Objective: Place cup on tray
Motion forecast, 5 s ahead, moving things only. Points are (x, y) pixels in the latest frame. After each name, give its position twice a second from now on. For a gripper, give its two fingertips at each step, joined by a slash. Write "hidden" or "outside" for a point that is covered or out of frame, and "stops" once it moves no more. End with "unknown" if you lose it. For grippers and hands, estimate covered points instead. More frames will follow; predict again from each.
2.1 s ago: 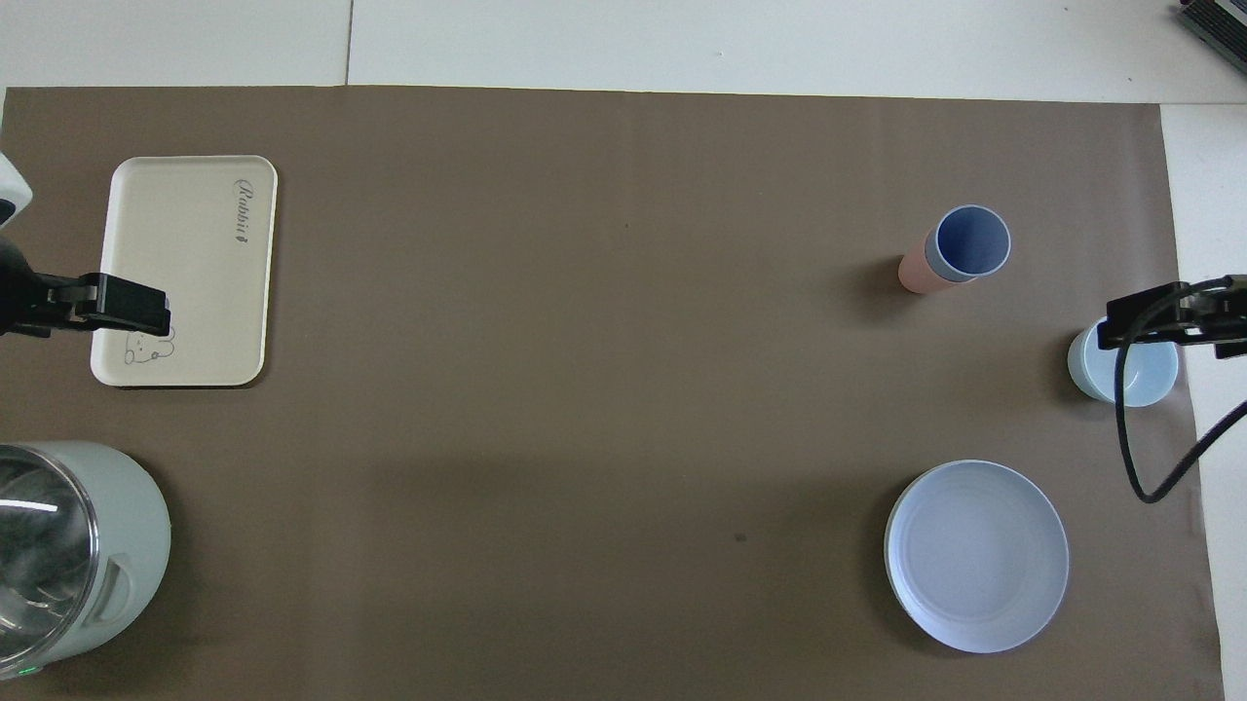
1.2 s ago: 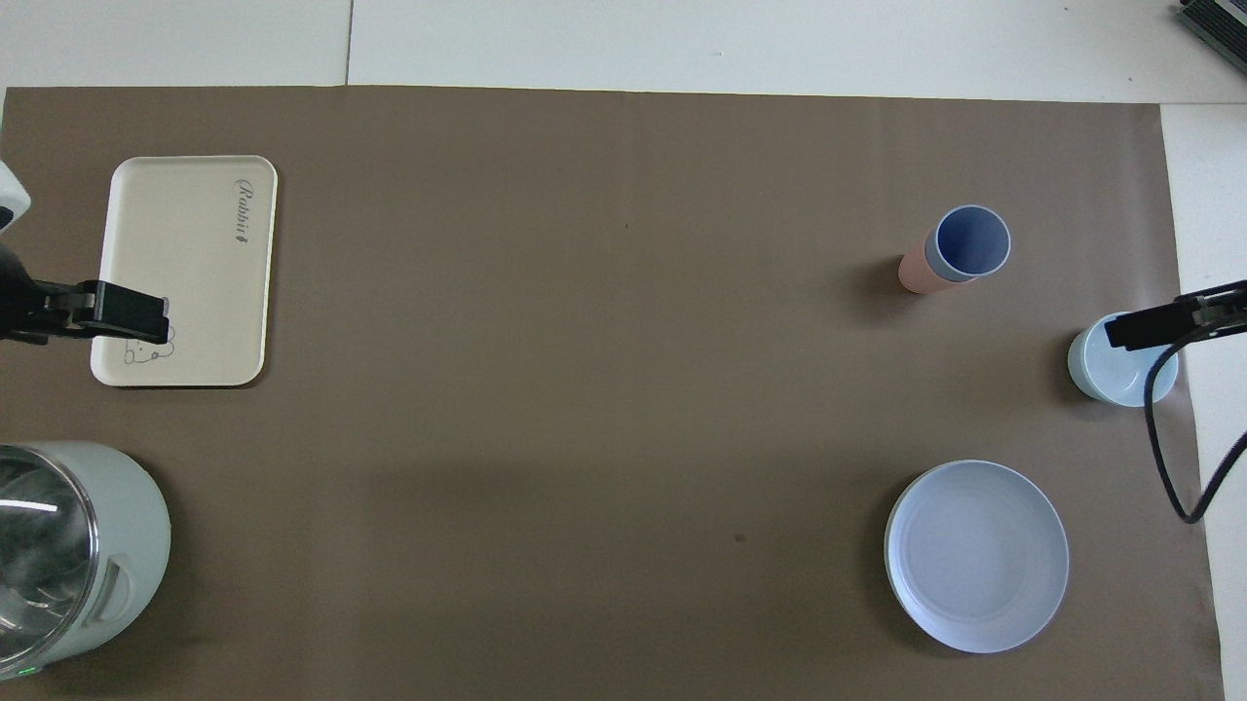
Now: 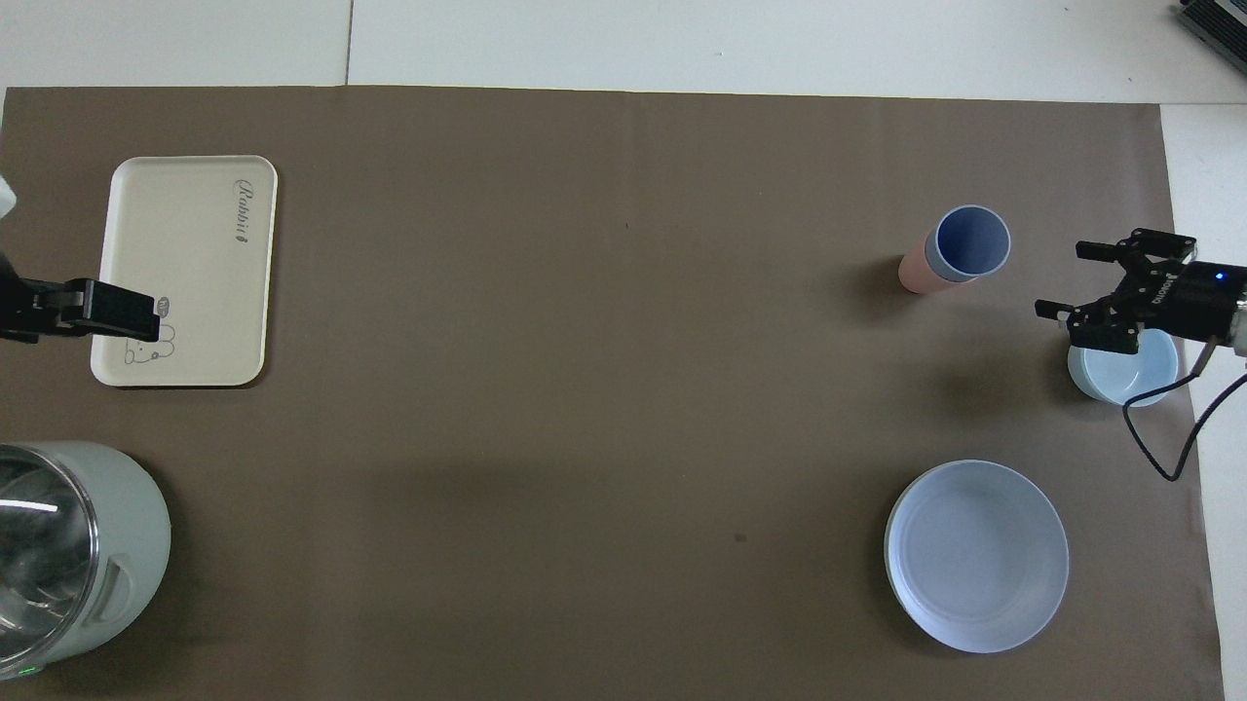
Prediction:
blue cup: (961, 247) (961, 247) (960, 245) (956, 235) (949, 241) (949, 240) (963, 201) (955, 166) (816, 187) (728, 240) (721, 247)
pink cup: (941, 257) (941, 257) (940, 256) (935, 251) (931, 253) (932, 252) (953, 219) (945, 202) (837, 232) (765, 265) (760, 269)
robot's left gripper: (145, 328)/(30, 330) (133, 322)/(18, 326) (135, 322)/(20, 325) (138, 321)/(23, 325) (139, 321)/(24, 324) (138, 320)/(23, 323) (181, 288)/(78, 295) (319, 207)/(251, 235) (513, 75)/(457, 134) (654, 121)/(606, 161) (669, 197)/(627, 225)
robot's right gripper: (1075, 249)/(1036, 304) (1017, 255)/(981, 306) (984, 236)/(947, 284) (968, 230)/(930, 277) (949, 229)/(911, 277) (937, 226)/(903, 269) (952, 191)/(912, 231) (948, 172)/(903, 214) (845, 189)/(791, 235) (780, 234)/(732, 294) (777, 237)/(731, 299)

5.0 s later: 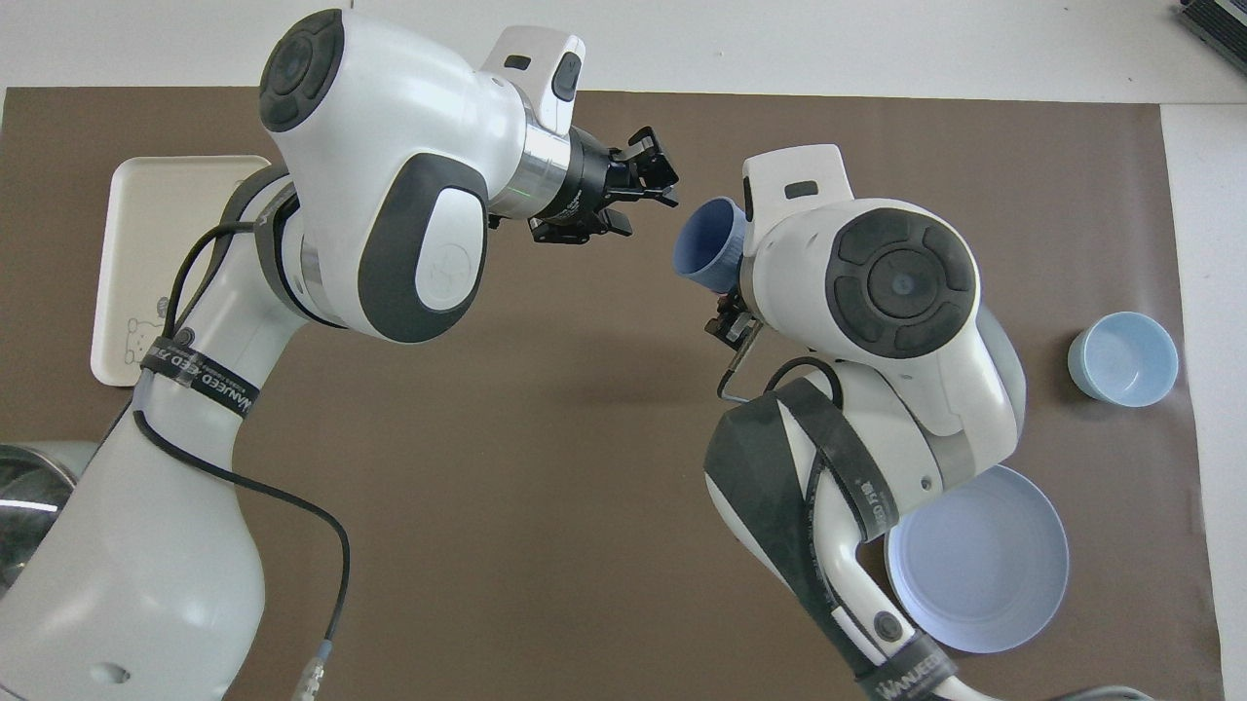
blue cup: (721, 247) (721, 247) (719, 246) (694, 214) (544, 137) (276, 121) (136, 182) (144, 228) (144, 244) (135, 249) (134, 249)
pink cup: (760, 269) (760, 269) (760, 269) (760, 268) (782, 252) (862, 202) (933, 167) (958, 173) (962, 220) (937, 237) (933, 241)
robot's left gripper: (669, 193)/(627, 221) (701, 227)/(657, 252) (704, 271)/(691, 278) (688, 255)/(680, 259) (512, 142)/(507, 147) (222, 115)/(216, 119) (75, 198)/(68, 199) (108, 233)/(101, 233) (118, 234)/(77, 233) (133, 186)/(49, 177) (275, 219)/(179, 208)
robot's right gripper: (777, 237)/(731, 299) (777, 237)/(732, 299) (776, 239)/(730, 301) (777, 237)/(732, 299) (788, 230)/(741, 291) (874, 173)/(820, 228) (956, 132)/(906, 171) (969, 148)/(921, 178) (969, 198)/(929, 234) (943, 213)/(903, 249) (948, 219)/(902, 260)

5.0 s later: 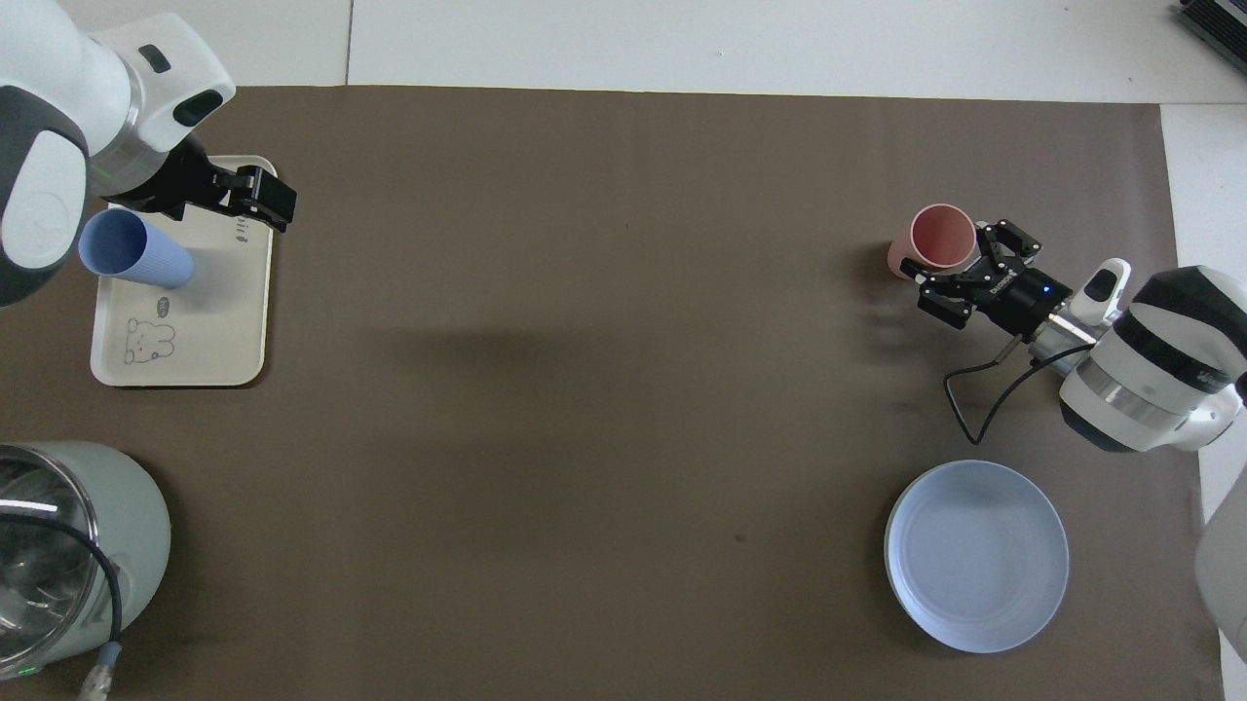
robot's left gripper: (275, 222)/(177, 211) (231, 309)/(123, 303) (212, 309)/(108, 309) (212, 297)/(108, 297) (207, 295)/(102, 296) (202, 294)/(97, 295) (202, 294)/(98, 296) (202, 294)/(98, 296) (202, 293)/(97, 294) (199, 292)/(94, 293) (192, 285)/(87, 287)
robot's right gripper: (949, 219)/(902, 260) (964, 197)/(909, 239) (970, 184)/(907, 225) (990, 167)/(927, 219) (1032, 194)/(965, 239) (1098, 272)/(1016, 282) (1170, 320)/(1072, 322) (1199, 326)/(1099, 326) (1186, 341)/(1081, 341) stops

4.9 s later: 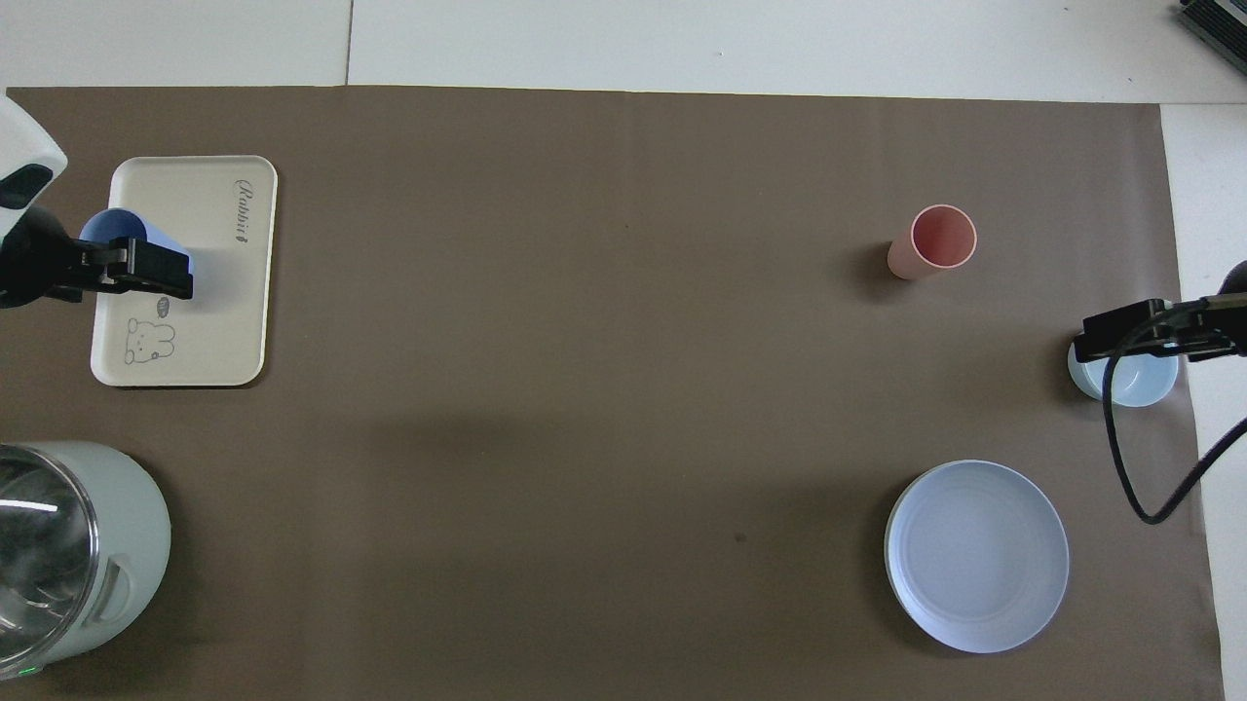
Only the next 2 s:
robot's left gripper: (181, 286)/(75, 289) (208, 281)/(103, 281) (226, 283)/(121, 280) (223, 295)/(117, 292) (223, 298)/(116, 295)

